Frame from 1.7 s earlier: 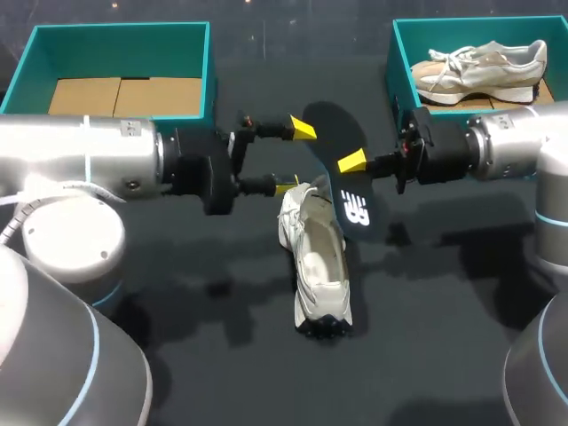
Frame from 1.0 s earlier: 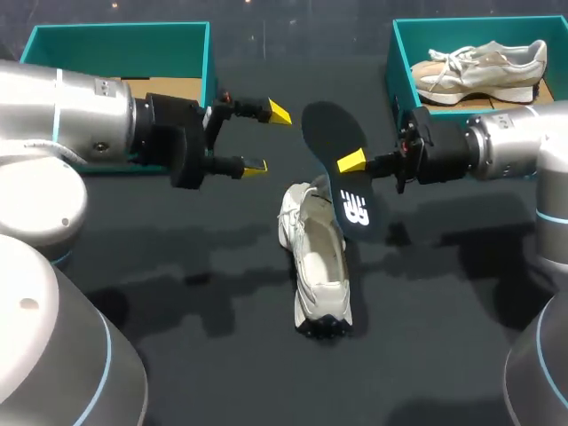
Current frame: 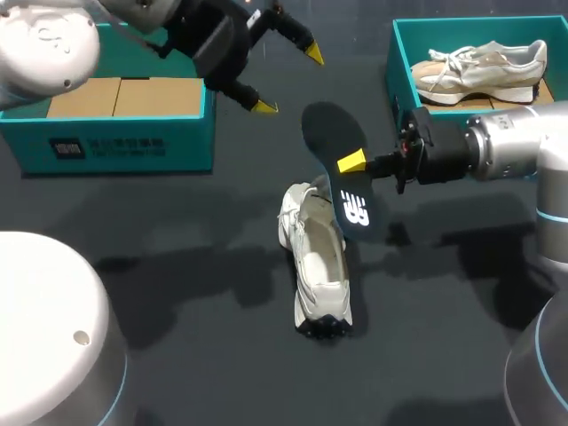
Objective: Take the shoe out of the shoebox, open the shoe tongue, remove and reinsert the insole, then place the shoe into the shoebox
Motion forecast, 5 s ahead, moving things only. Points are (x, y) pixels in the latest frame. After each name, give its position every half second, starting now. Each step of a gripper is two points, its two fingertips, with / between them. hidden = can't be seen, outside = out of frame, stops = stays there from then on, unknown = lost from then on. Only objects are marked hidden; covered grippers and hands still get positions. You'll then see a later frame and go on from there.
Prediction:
robot's left gripper: (319, 63)/(279, 106) (352, 41)/(305, 78) (369, 42)/(316, 68) (382, 55)/(325, 71) (399, 56)/(341, 68) (367, 61)/(312, 84) (344, 68)/(295, 99) (323, 87)/(277, 120) (304, 102)/(269, 140) (302, 119)/(276, 158) (298, 127)/(283, 169)

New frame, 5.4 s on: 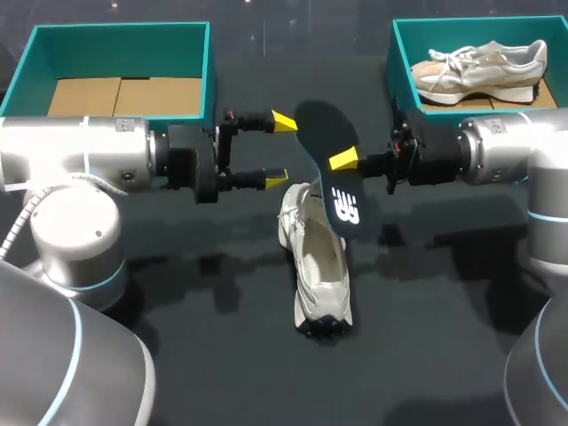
black insole: (335, 167) (321, 171) (315, 172) (311, 172) (308, 172) (295, 178) (288, 185) (289, 193) (293, 200) (303, 215) (301, 233)
robot's left gripper: (295, 130)/(287, 173) (307, 137)/(303, 168) (316, 149)/(314, 162) (318, 151)/(317, 158) (318, 154)/(318, 156) (304, 159)/(303, 162) (299, 174)/(298, 177) (302, 175)/(301, 178) (306, 190)/(305, 194) (315, 206)/(314, 209) (314, 227)/(313, 230)
robot's right gripper: (329, 166)/(329, 168) (315, 170)/(314, 172) (306, 171)/(306, 173) (304, 170)/(304, 172) (307, 168)/(306, 177) (344, 160)/(336, 191) (360, 189)/(352, 203) (363, 196)/(356, 202) (381, 246)/(373, 229) (393, 264)/(379, 237) (388, 282)/(382, 246)

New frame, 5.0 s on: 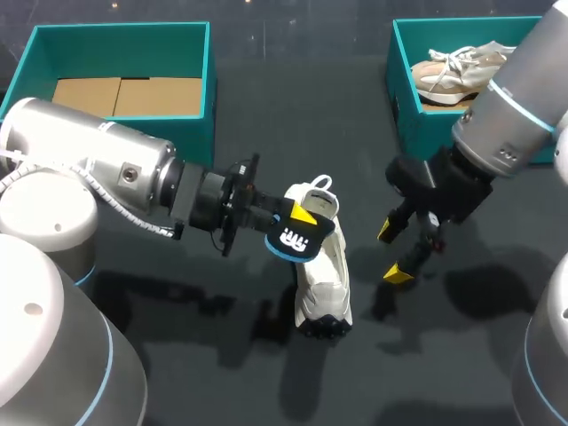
black insole: (301, 233) (299, 238) (304, 244) (309, 249) (314, 254) (319, 254) (326, 256) (324, 259) (323, 272) (326, 278) (328, 276)
robot's left gripper: (314, 227)/(313, 230) (313, 242)/(312, 245) (314, 244)/(313, 248) (324, 257)/(323, 261) (330, 259)/(329, 262) (334, 257)/(333, 261) (341, 258)/(340, 262) (340, 262)/(340, 266) (339, 271)/(339, 275) (342, 274)/(341, 277) (345, 275)/(344, 278)
robot's right gripper: (388, 282)/(382, 246) (378, 295)/(371, 251) (368, 296)/(364, 252) (361, 299)/(356, 255) (359, 300)/(353, 257) (358, 301)/(352, 257) (358, 300)/(352, 257) (355, 299)/(353, 256) stops

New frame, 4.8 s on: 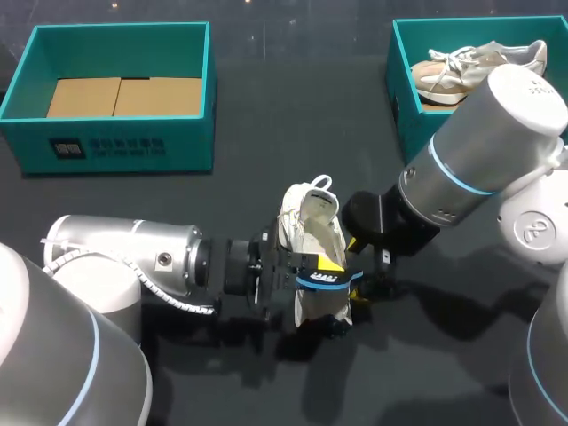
black insole: (328, 277) (330, 275) (332, 274) (330, 274) (326, 273) (319, 272) (316, 268) (314, 264) (313, 260) (313, 256) (322, 265)
robot's left gripper: (343, 275)/(343, 278) (346, 272)/(346, 276) (346, 271)/(346, 274) (343, 270)/(343, 274) (340, 271)/(340, 275) (334, 269)/(334, 272) (330, 267)/(330, 270) (329, 263)/(329, 266) (325, 263)/(325, 266) (324, 260)/(324, 264) (327, 256)/(327, 266)

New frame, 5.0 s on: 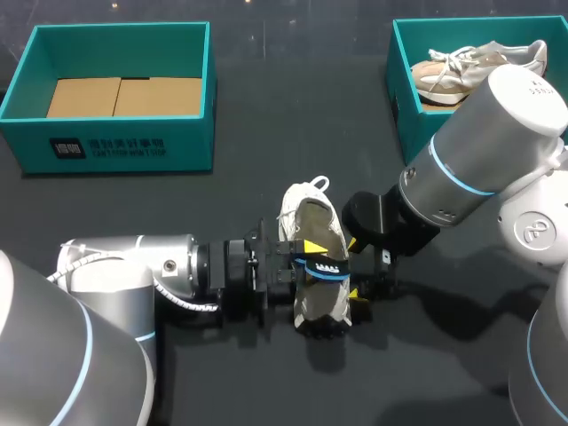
black insole: (322, 265) (322, 267) (322, 266) (320, 259) (319, 253) (318, 249) (320, 254) (321, 251) (319, 248) stops

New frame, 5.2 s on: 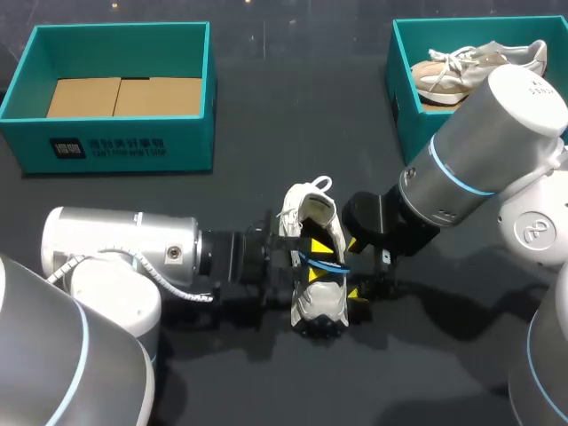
robot's left gripper: (330, 255)/(329, 269) (326, 257)/(326, 260) (333, 261)/(333, 264) (338, 262)/(338, 268) (331, 265)/(330, 268) (336, 258)/(335, 271) (330, 267)/(329, 270) (331, 264)/(330, 267) (331, 258)/(329, 273) (325, 262)/(320, 279) (308, 261)/(301, 278)
robot's right gripper: (352, 300)/(352, 257) (352, 300)/(352, 257) (352, 300)/(352, 257) (352, 300)/(352, 257) (352, 300)/(352, 257) (352, 300)/(352, 257) (352, 300)/(352, 257) (352, 300)/(352, 257) (352, 300)/(352, 257) (352, 300)/(352, 257) (367, 291)/(369, 249)

